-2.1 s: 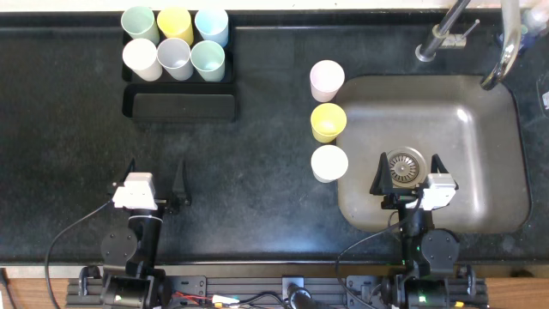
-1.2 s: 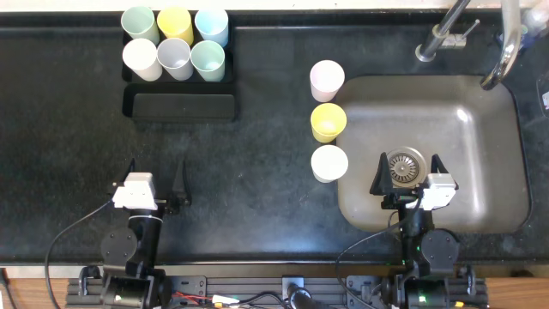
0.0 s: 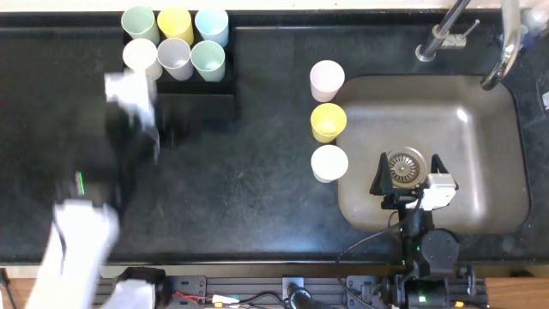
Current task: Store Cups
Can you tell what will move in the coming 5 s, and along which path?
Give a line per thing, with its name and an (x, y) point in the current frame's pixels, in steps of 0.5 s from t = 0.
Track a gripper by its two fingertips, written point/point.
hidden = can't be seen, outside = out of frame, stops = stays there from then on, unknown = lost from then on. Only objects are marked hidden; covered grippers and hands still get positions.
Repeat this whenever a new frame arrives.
pink cup: (327, 81) (327, 81) (327, 81) (325, 80) (298, 67) (199, 43) (133, 90) (134, 88) (135, 88) (137, 91) (139, 94)
left gripper: (136, 110)/(183, 112) (278, 45)/(319, 48) (289, 64)/(319, 65) (300, 77)/(317, 77) (283, 64)/(290, 64) (181, 43)/(188, 44) (121, 89)/(126, 92) (121, 87)/(126, 89) (124, 79)/(137, 84) (133, 63)/(162, 73) (179, 64)/(222, 76)

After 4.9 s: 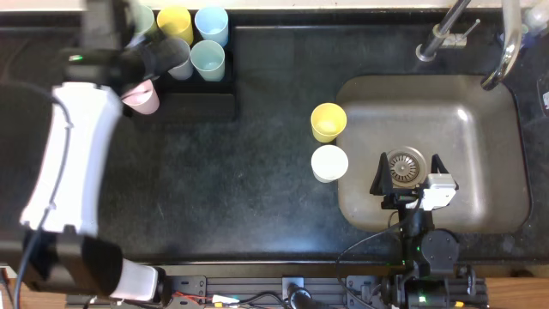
yellow cup: (328, 123) (328, 123) (327, 121) (326, 114) (262, 100) (178, 86) (169, 84) (171, 88) (173, 91) stops
left gripper: (140, 50)/(183, 64) (297, 110)/(339, 113) (299, 118)/(330, 119) (314, 116)/(321, 117) (245, 95)/(252, 97) (166, 84)/(171, 88) (158, 82)/(163, 85) (162, 84)/(168, 88) (166, 87)/(172, 91) (155, 79)/(174, 90) (134, 64)/(174, 86)

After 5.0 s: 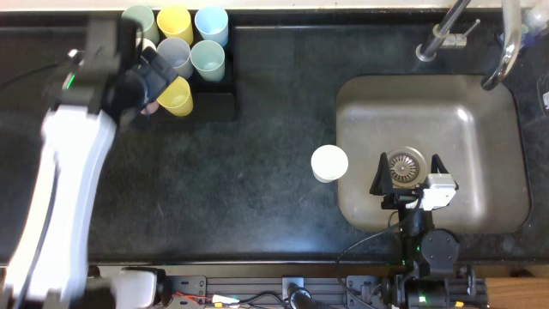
white cup: (329, 164) (329, 164) (329, 164) (329, 164) (329, 164) (329, 164) (329, 164) (329, 164) (329, 164) (317, 122) (222, 70)
left gripper: (134, 64)/(174, 86) (135, 144)/(181, 145) (135, 158)/(184, 156) stops
right gripper: (383, 153)/(436, 154) (383, 153)/(436, 154) (383, 153)/(436, 154) (383, 153)/(436, 154) (383, 153)/(436, 154) (388, 156)/(440, 155) (372, 161)/(418, 155) (341, 166)/(378, 155) (340, 163)/(347, 160) (328, 124)/(335, 121) (232, 71)/(238, 67)

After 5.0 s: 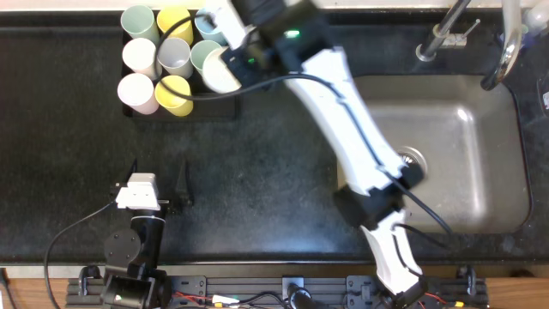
white cup: (222, 70) (221, 80) (220, 89) (220, 96) stops
right gripper: (232, 71)/(238, 67) (229, 80)/(235, 75) (227, 88)/(232, 84) (224, 95)/(231, 90) (219, 99)/(235, 87) (214, 103)/(239, 84) (247, 52)/(286, 36) (408, 83)/(455, 86) (407, 125)/(460, 132) (400, 146)/(454, 155) (398, 149)/(451, 158)

